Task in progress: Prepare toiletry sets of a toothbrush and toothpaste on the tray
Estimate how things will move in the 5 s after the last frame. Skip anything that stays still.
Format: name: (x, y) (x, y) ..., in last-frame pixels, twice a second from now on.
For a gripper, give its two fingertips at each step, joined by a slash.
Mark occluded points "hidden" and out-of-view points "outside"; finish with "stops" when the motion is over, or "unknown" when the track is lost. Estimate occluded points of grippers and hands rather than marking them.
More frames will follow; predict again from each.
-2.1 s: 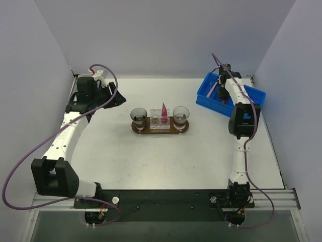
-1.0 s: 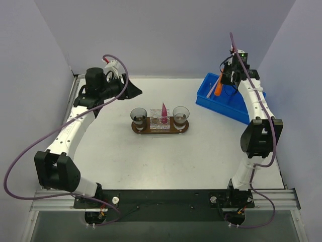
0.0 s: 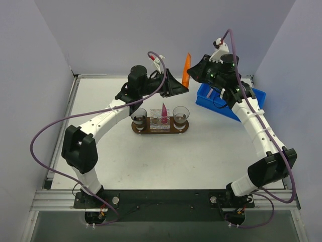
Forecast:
orange toothpaste tube: (187, 71) (180, 77) (179, 83) (178, 97) (178, 107) (177, 107) (178, 110) (179, 110) (180, 110) (183, 103) (169, 101)
robot's left gripper: (184, 91)/(188, 89) (185, 89)/(188, 87) (178, 98)/(182, 98) (168, 112)/(172, 117) (167, 115)/(170, 120) (165, 116)/(169, 121) (165, 118)/(168, 123) (167, 117)/(170, 123) (168, 117)/(171, 122) (163, 110)/(172, 120) (123, 96)/(136, 98)
robot's right gripper: (188, 71)/(189, 71) (181, 75)/(183, 75) (182, 74)/(189, 75) (188, 84)/(194, 86) (181, 97)/(186, 100) (184, 97)/(190, 100) (183, 101)/(189, 103) (185, 103)/(191, 105) (184, 104)/(186, 105) (188, 98)/(189, 98) (175, 95)/(176, 94)

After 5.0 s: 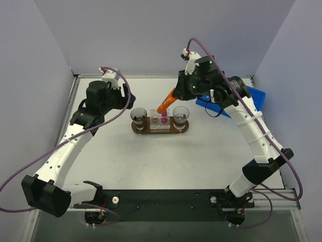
orange toothpaste tube: (168, 101) (160, 100) (158, 103) (158, 106) (157, 105) (157, 106) (156, 108) (156, 113) stops
robot's left gripper: (122, 96)/(135, 98) (118, 102)/(132, 103) stops
robot's right gripper: (173, 94)/(175, 94) (159, 95)/(160, 95) (157, 98)/(159, 97) (157, 101)/(158, 100) (156, 99)/(157, 99) (156, 101)/(157, 100) (155, 103)/(157, 102) (155, 107)/(157, 106) (155, 108)/(156, 107) (154, 108)/(157, 106) (152, 109)/(159, 105)

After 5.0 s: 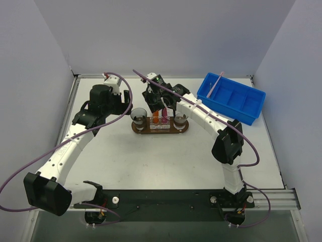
pink toothbrush: (215, 85) (215, 85) (215, 85) (215, 85) (215, 85) (215, 85) (215, 85) (215, 85) (216, 83) (216, 69) (178, 75)
robot's left gripper: (118, 103)/(132, 105) (119, 102)/(133, 102) (120, 101)/(133, 100) (115, 100)/(128, 98) (111, 98)/(124, 96) (110, 98)/(124, 96) (110, 98)/(123, 96) (109, 98)/(122, 96) (110, 98)/(123, 96) (115, 89)/(127, 87) (153, 94)/(163, 95)
robot's right gripper: (151, 109)/(159, 104) (166, 87)/(175, 84) (209, 78)/(217, 79) (208, 84)/(213, 86) (213, 84)/(218, 86) (213, 86)/(217, 88) (213, 84)/(217, 86) (213, 88)/(215, 89) (214, 86)/(216, 87) (219, 66)/(221, 67) (171, 82)/(173, 82)

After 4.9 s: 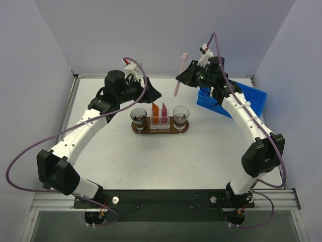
pink toothbrush: (181, 74) (161, 83) (158, 88) (160, 100) (163, 108) (164, 110) (164, 110) (168, 117) (173, 119) (173, 117) (168, 115)
robot's left gripper: (150, 92)/(160, 94) (156, 96)/(162, 97) (157, 101)/(157, 101) (152, 115)/(152, 115) (157, 120)/(157, 121) (158, 122)/(158, 122) (158, 122)/(158, 122) (150, 116)/(158, 122) (139, 109)/(149, 113) (136, 108)/(147, 112) (136, 109)/(147, 112)
robot's right gripper: (178, 78)/(180, 78) (157, 88)/(158, 88) (155, 87)/(160, 88) (173, 83)/(178, 85) (172, 92)/(176, 93) (172, 94)/(174, 95) (170, 98)/(172, 98) (176, 103)/(178, 103) (175, 114)/(178, 113) (173, 107)/(176, 105) (168, 109)/(171, 107)

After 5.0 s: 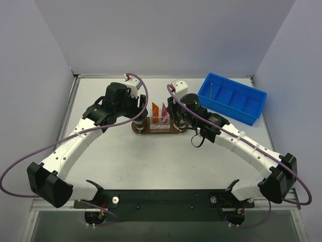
pink toothbrush: (168, 115) (166, 116) (165, 120) (165, 120) stops
robot's left gripper: (136, 109)/(147, 112) (137, 110)/(148, 113) (137, 110)/(148, 113) (137, 110)/(148, 113) (137, 110)/(148, 113) (137, 110)/(148, 113) (137, 110)/(148, 113) (133, 108)/(144, 111) (121, 104)/(132, 104) (119, 99)/(130, 99) (120, 97)/(131, 96)
robot's right gripper: (167, 109)/(170, 107) (165, 109)/(168, 108) (163, 112)/(166, 111) (164, 113)/(167, 112) (163, 114)/(166, 113) (164, 118)/(169, 115) (163, 119)/(170, 115) (182, 96)/(190, 93) (210, 82)/(216, 83) (210, 86)/(214, 86) (211, 90)/(214, 90)

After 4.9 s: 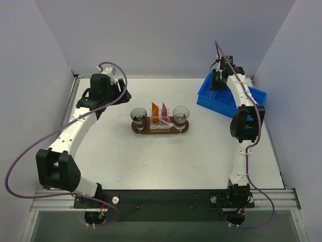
blue plastic bin: (232, 98) (232, 98) (233, 99) (234, 99) (236, 100) (236, 100) stops
robot's left gripper: (120, 98)/(130, 96) (121, 96)/(131, 95) (118, 96)/(128, 94) (115, 96)/(125, 94) (114, 96)/(124, 93) (115, 96)/(124, 94) (115, 96)/(125, 94) (115, 96)/(124, 94) (114, 96)/(123, 94) (113, 95)/(120, 93) (115, 95)/(120, 94)
robot's right gripper: (210, 90)/(214, 90) (210, 93)/(213, 94) (210, 96)/(214, 96) (211, 98)/(215, 98) (211, 99)/(213, 99) (210, 93)/(214, 93) (212, 92)/(217, 92) (213, 95)/(218, 95) (212, 98)/(217, 98) (213, 102)/(215, 102) (212, 101)/(214, 101)

